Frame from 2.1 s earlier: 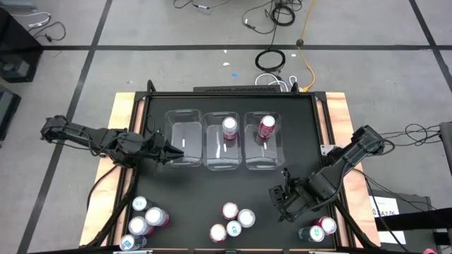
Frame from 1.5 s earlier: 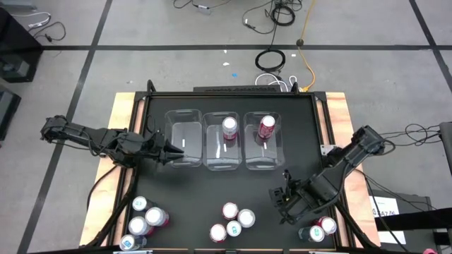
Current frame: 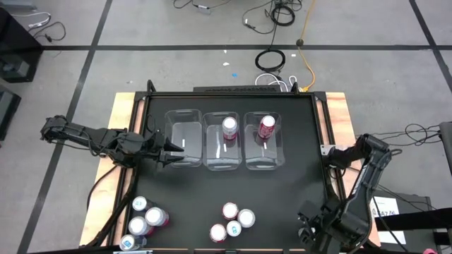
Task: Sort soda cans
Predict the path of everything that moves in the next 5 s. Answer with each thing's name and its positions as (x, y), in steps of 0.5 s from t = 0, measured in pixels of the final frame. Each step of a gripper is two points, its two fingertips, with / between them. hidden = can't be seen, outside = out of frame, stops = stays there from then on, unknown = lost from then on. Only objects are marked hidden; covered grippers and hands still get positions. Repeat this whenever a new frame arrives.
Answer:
slim blue and silver can: hidden hidden hidden hidden hidden (302, 224) (273, 195) (235, 181) (211, 163) (208, 157) (202, 153)
right gripper: (313, 223)/(304, 239) (311, 226)/(303, 241) (311, 227)/(304, 241) (310, 227)/(304, 240) (308, 223)/(302, 235) (306, 219)/(299, 231) (280, 192)/(275, 203) (242, 176)/(239, 188) (218, 157)/(216, 169) (214, 151)/(213, 164) (210, 147)/(209, 159)

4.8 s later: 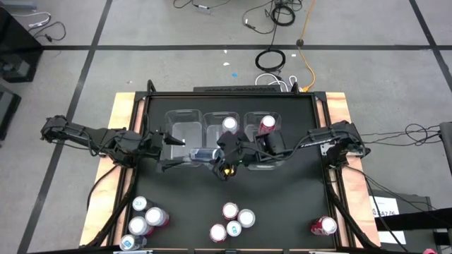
slim blue and silver can: (205, 155) (198, 151) (194, 152) stops
left gripper: (186, 144)/(185, 162) (186, 142)/(186, 160) (189, 143)/(189, 162) (194, 147)/(193, 166) (196, 147)/(194, 164) stops
right gripper: (212, 148)/(211, 161) (206, 145)/(206, 157) (203, 145)/(203, 157) stops

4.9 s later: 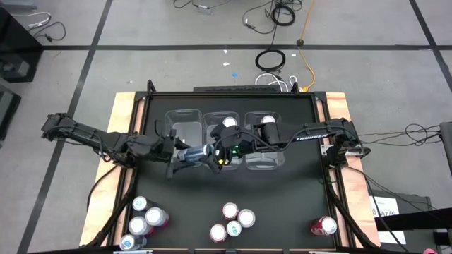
slim blue and silver can: (194, 153) (194, 151) (193, 149) (191, 146) (192, 146) (194, 146) (194, 143) (187, 125) (184, 121) (182, 118) (187, 118)
left gripper: (196, 148)/(195, 163) (196, 147)/(195, 162) (195, 147)/(195, 161) (194, 146)/(196, 159) (194, 145)/(196, 158) (194, 145)/(196, 158) (194, 140)/(196, 153) (185, 126)/(193, 136) (181, 125)/(191, 132) (177, 123)/(190, 128) (181, 124)/(194, 128)
right gripper: (202, 144)/(201, 160) (203, 141)/(199, 158) (201, 143)/(196, 161) (198, 146)/(193, 163) (199, 146)/(193, 164) (199, 147)/(194, 164) (200, 147)/(195, 164) (210, 160)/(204, 176) (236, 181)/(227, 196) (263, 202)/(250, 217) (265, 202)/(252, 216)

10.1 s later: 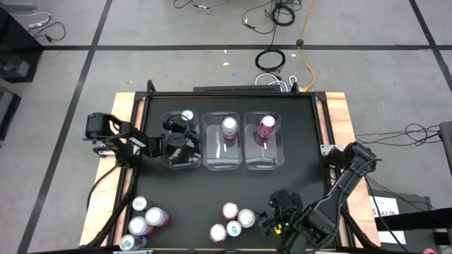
left gripper: (179, 122)/(198, 136) (179, 123)/(198, 136) (178, 116)/(197, 133) (181, 107)/(195, 126) (178, 105)/(190, 116) (183, 135)/(188, 149) (190, 166)/(186, 184) (189, 170)/(186, 186) stops
right gripper: (268, 200)/(254, 212) (268, 200)/(254, 212) (268, 200)/(254, 211) (268, 199)/(254, 211) (268, 197)/(254, 209) (269, 198)/(256, 210) (272, 199)/(259, 212) (281, 204)/(269, 218) (292, 208)/(282, 222) (307, 210)/(298, 227) (314, 214)/(307, 230)

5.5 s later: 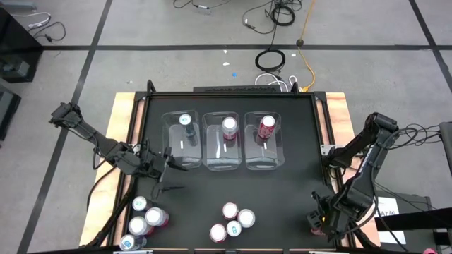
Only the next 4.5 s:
red soda can: (323, 226) (323, 226) (322, 226) (322, 226) (320, 223) (315, 213) (311, 210) stops
right gripper: (321, 217)/(315, 234) (322, 218)/(316, 234) (323, 218)/(317, 234) (324, 218)/(318, 234) (323, 216)/(316, 231) (317, 206)/(311, 222) (313, 203)/(308, 219) (311, 202)/(307, 217) (311, 201)/(305, 218) (311, 200)/(304, 220)

